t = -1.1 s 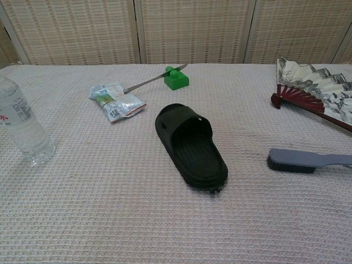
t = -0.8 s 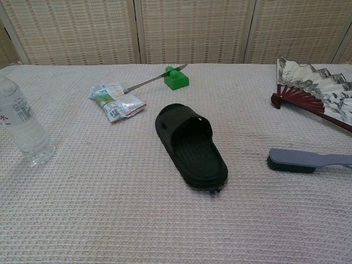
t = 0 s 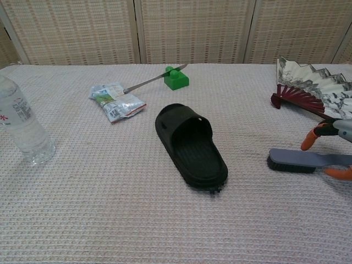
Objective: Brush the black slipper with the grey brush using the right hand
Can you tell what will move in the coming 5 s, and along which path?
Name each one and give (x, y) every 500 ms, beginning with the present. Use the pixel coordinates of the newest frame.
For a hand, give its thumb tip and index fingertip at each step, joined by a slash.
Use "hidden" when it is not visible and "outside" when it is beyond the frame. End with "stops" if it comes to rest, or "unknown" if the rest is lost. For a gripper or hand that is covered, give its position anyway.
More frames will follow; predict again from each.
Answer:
grey brush: (309, 160) (309, 162) (311, 159) (315, 146) (321, 113) (290, 113) (250, 104) (229, 106) (210, 101) (205, 100) (209, 100)
black slipper: (191, 147) (191, 147) (191, 147) (191, 147) (191, 147) (191, 147) (191, 147) (189, 146) (183, 144) stops
right robot hand: (325, 170)/(303, 148) (311, 172)/(297, 153) (312, 170)/(307, 153) (316, 157)/(314, 139) (320, 126)/(318, 104) (280, 124)/(278, 104) (243, 115)/(239, 99) (224, 117)/(219, 102) (203, 113)/(198, 98) (199, 114)/(193, 99) (203, 117)/(198, 101)

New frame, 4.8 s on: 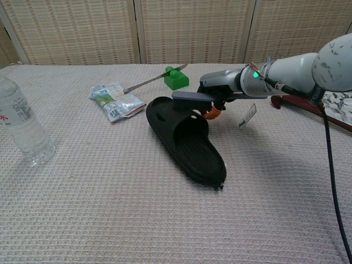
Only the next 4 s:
grey brush: (210, 100) (207, 101) (217, 103) (200, 102) (222, 104) (229, 108) (263, 123) (294, 141) (301, 155)
black slipper: (186, 141) (182, 144) (179, 145) stops
right robot hand: (204, 117)/(199, 101) (201, 118)/(196, 102) (210, 121)/(204, 103) (194, 118)/(189, 101) (212, 119)/(207, 102) (218, 124)/(213, 106) (253, 140)/(244, 122) (290, 156)/(276, 141) (313, 159)/(277, 132)

